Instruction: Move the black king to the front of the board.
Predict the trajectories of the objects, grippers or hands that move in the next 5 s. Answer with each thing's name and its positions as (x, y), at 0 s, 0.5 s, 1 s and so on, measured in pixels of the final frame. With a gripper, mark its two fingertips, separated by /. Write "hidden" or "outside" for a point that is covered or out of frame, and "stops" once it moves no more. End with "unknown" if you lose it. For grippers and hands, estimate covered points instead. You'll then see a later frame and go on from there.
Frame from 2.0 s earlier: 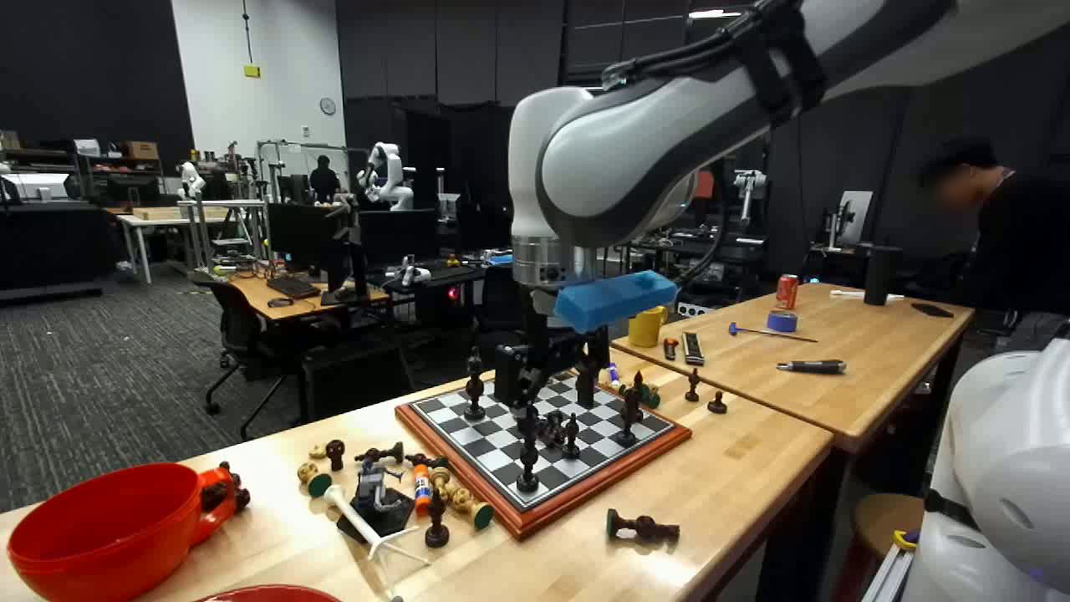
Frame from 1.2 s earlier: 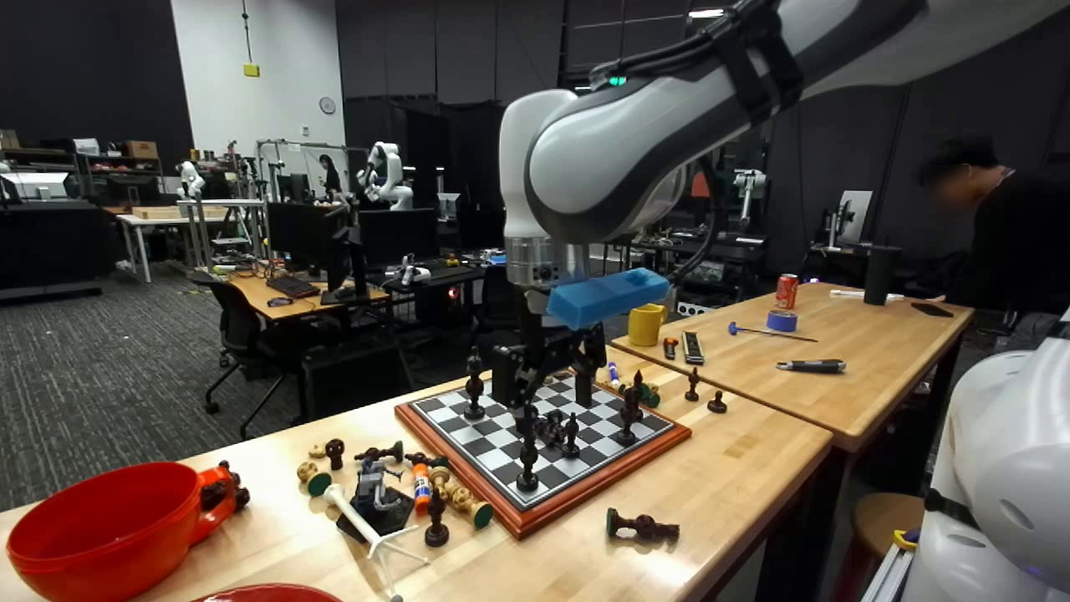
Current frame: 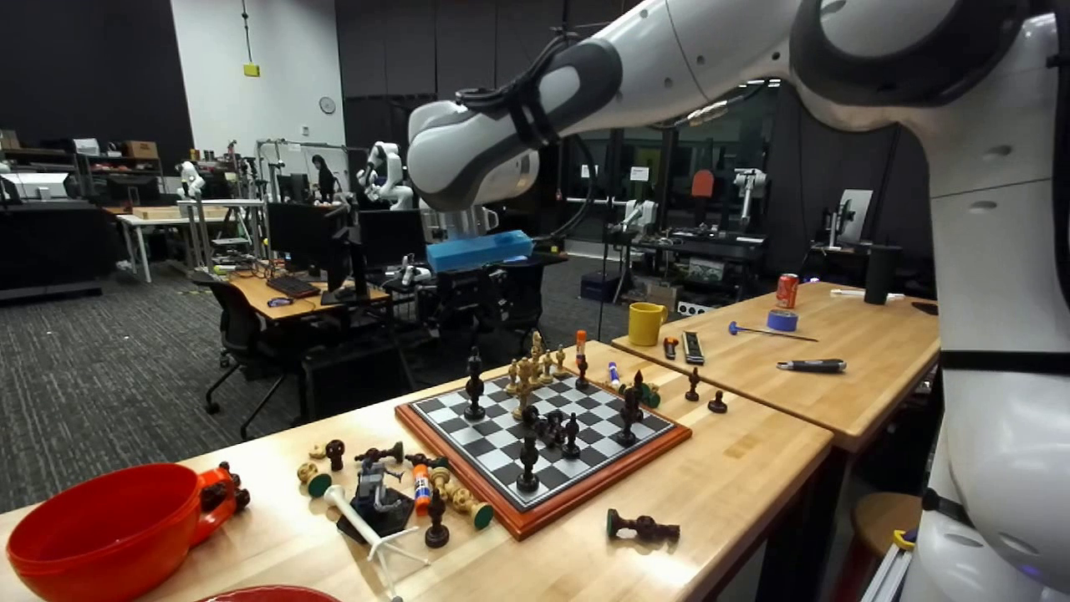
black king chess piece: (475, 386) (475, 386) (475, 386) (475, 386) (475, 386) (477, 382) (490, 363) (548, 333) (594, 312) (570, 333) (578, 320)
gripper: (498, 335)/(446, 349) (495, 336)/(443, 350) (498, 345)/(447, 358) (496, 352)/(447, 364) (486, 362)/(453, 369) (480, 365)/(464, 368) (492, 342)/(476, 347) (580, 271)/(564, 276) (597, 295)/(582, 299) (570, 320)/(555, 322) (584, 298)/(569, 299)

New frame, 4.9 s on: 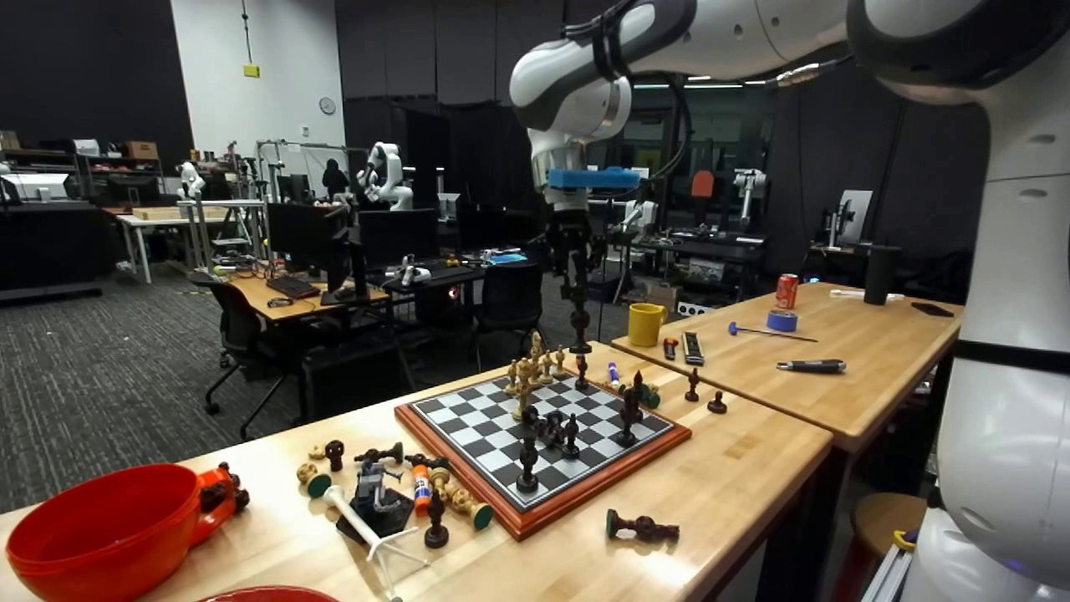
black king chess piece: (578, 319) (576, 324) (578, 328) (609, 334) (622, 353) (618, 376) (614, 391) (610, 397) (608, 401) stops
gripper: (583, 299)/(568, 301) (574, 300)/(560, 301) (585, 312)/(572, 312) (623, 305)/(611, 307) (627, 332)/(617, 336) (624, 362)/(615, 369) (613, 372)/(605, 381) (608, 380)/(601, 389) (605, 382)/(597, 391) (606, 387)/(599, 397) (608, 390)/(600, 399)

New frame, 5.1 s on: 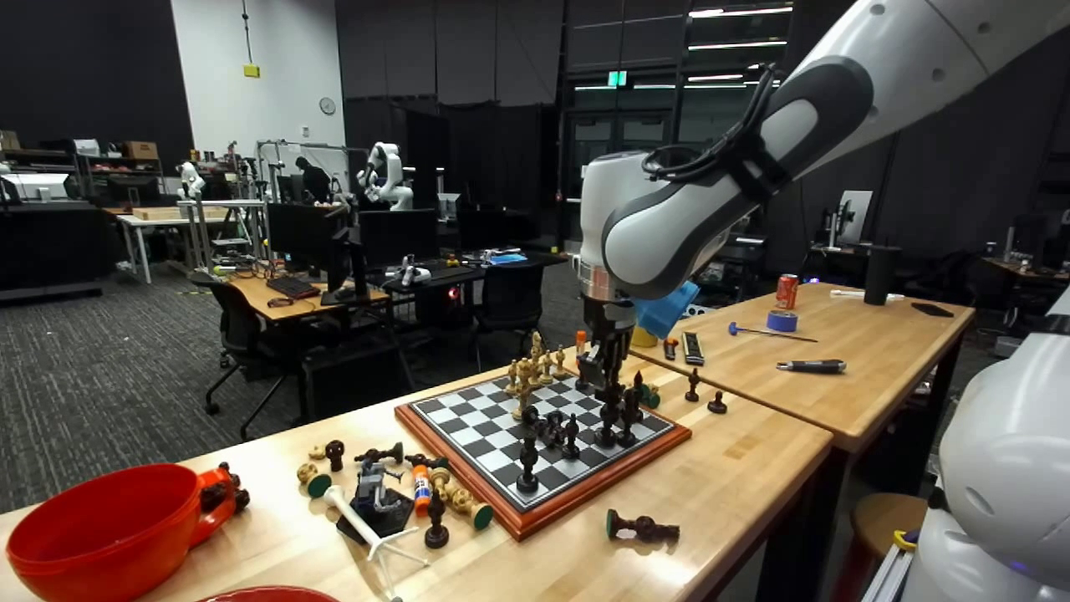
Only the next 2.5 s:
gripper: (608, 390)/(600, 399) (610, 392)/(602, 402) (605, 394)/(598, 404) (605, 394)/(597, 404) (607, 380)/(589, 402) (595, 355)/(565, 378)

